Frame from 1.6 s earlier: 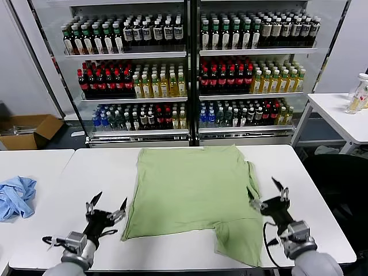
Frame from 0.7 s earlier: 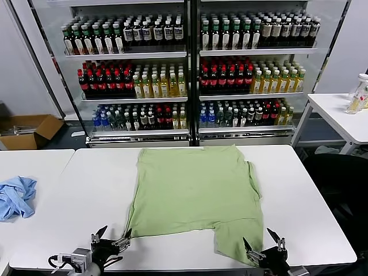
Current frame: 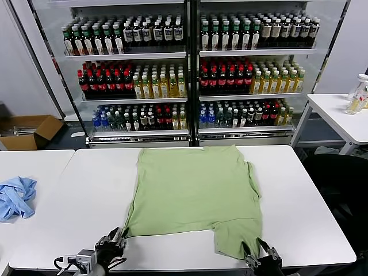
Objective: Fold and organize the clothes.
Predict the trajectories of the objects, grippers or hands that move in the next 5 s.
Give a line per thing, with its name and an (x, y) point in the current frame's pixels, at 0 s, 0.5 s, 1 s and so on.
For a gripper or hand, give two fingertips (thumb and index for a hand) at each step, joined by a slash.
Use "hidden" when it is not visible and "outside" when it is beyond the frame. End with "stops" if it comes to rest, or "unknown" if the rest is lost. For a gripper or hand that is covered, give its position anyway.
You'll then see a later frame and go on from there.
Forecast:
green polo shirt: (196, 194) (195, 197) (194, 200) (193, 198) (191, 193) (190, 189) (190, 187) (190, 187) (190, 187) (191, 191) (191, 196)
robot's left gripper: (122, 231)/(127, 231) (126, 230)/(128, 230) (119, 232)/(120, 232) (111, 241)/(112, 242) (117, 210)/(118, 210) (125, 191)/(126, 191) (121, 189)/(131, 189) (110, 194)/(131, 195) (116, 210)/(130, 211) (126, 215)/(128, 215) (124, 221)/(125, 221)
robot's right gripper: (254, 247)/(244, 250) (250, 248)/(249, 248) (255, 244)/(253, 245) (255, 240)/(253, 241) (250, 204)/(249, 204) (245, 190)/(243, 191) (247, 193)/(237, 195) (264, 199)/(242, 204) (257, 209)/(241, 212) (249, 215)/(247, 215) (257, 221)/(256, 221)

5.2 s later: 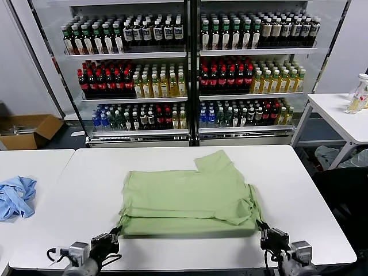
green polo shirt: (191, 200) (191, 208) (191, 214) (191, 214) (191, 214) (191, 214) (190, 213) (189, 213) (187, 214) (187, 218) (186, 224)
robot's left gripper: (120, 227)/(122, 227) (112, 238)/(119, 239) (103, 210)/(126, 214) (117, 183)/(138, 186) (118, 175)/(137, 177) (115, 177)/(133, 180) (121, 180)/(131, 181) (129, 181)/(130, 181) (123, 177)/(124, 177) (119, 187)/(120, 187) (121, 202)/(122, 202)
robot's right gripper: (259, 228)/(257, 228) (264, 236)/(257, 237) (270, 198)/(249, 202) (247, 168)/(227, 171) (236, 159)/(217, 160) (233, 159)/(215, 161) (227, 163)/(216, 163) (222, 162)/(220, 163) (231, 160)/(230, 160) (241, 177)/(240, 177) (252, 196)/(250, 196)

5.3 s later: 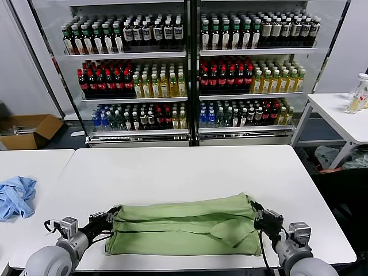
green polo shirt: (186, 227) (186, 228) (186, 228) (186, 228) (172, 227) (149, 225) (133, 223) (143, 222) (151, 223) stops
human hand: (323, 172)/(319, 172) (326, 181)/(321, 181) (327, 183)/(321, 182) (327, 183)/(322, 182) (326, 183)/(321, 182) (323, 182)/(318, 181) (322, 181)/(317, 182) (323, 183)/(318, 184) (324, 183)/(319, 183) (328, 179)/(322, 179) (346, 192)/(342, 193)
robot's left gripper: (121, 206)/(122, 206) (118, 210)/(123, 212) (107, 205)/(127, 209) (109, 216)/(129, 216) (119, 222)/(126, 221) (112, 216)/(113, 216) (56, 197)/(58, 197) (125, 201)/(126, 201) (166, 202)/(168, 202) (170, 191)/(184, 191) (116, 206)/(139, 205)
robot's right gripper: (252, 205)/(250, 205) (253, 215)/(249, 215) (266, 208)/(248, 211) (271, 207)/(245, 211) (271, 207)/(245, 211) (272, 205)/(246, 210) (272, 204)/(246, 208) (276, 203)/(250, 207) (276, 203)/(250, 207) (272, 201)/(246, 206) (268, 200)/(242, 205)

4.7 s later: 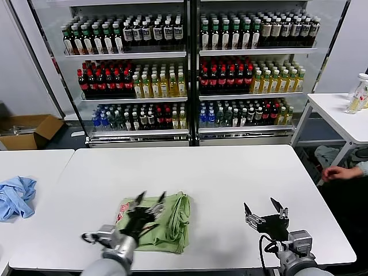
green polo shirt: (153, 223) (153, 223) (153, 223) (148, 223) (112, 218) (70, 211) (119, 210) (154, 209) (159, 213) stops
human hand: (329, 178)/(323, 178) (358, 201)/(354, 204) (364, 203)/(360, 207) (364, 200)/(361, 205) (366, 200)/(364, 206) (366, 199)/(364, 204) (367, 194)/(364, 198) outside outside (365, 186)/(360, 184) (366, 189)/(362, 187)
robot's left gripper: (145, 192)/(165, 192) (110, 212)/(133, 211) (114, 217)/(128, 216) (125, 216)/(127, 216) (84, 201)/(86, 200) (49, 179)/(50, 178) (149, 196)/(151, 196) (180, 188)/(186, 187) (152, 176)/(172, 175) (98, 178)/(124, 178) (86, 178)/(114, 179)
robot's right gripper: (269, 201)/(244, 205) (268, 200)/(242, 205) (268, 199)/(243, 204) (269, 198)/(244, 203) (270, 194)/(245, 199) (275, 192)/(249, 197) (277, 192)/(252, 197) (278, 187)/(253, 192) (258, 190)/(235, 195) (209, 207)/(187, 213) (197, 214)/(184, 216)

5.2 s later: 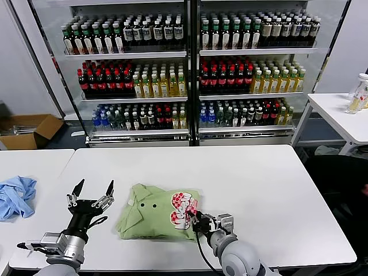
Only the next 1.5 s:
green polo shirt: (160, 214) (177, 210) (193, 207) (206, 204)
robot's left gripper: (85, 179)/(113, 179) (88, 176)/(115, 178) (92, 172)/(120, 175) (97, 168)/(124, 172)
robot's right gripper: (193, 214)/(186, 215) (221, 193)/(220, 194) (243, 189)/(237, 191) (273, 167)/(253, 171)

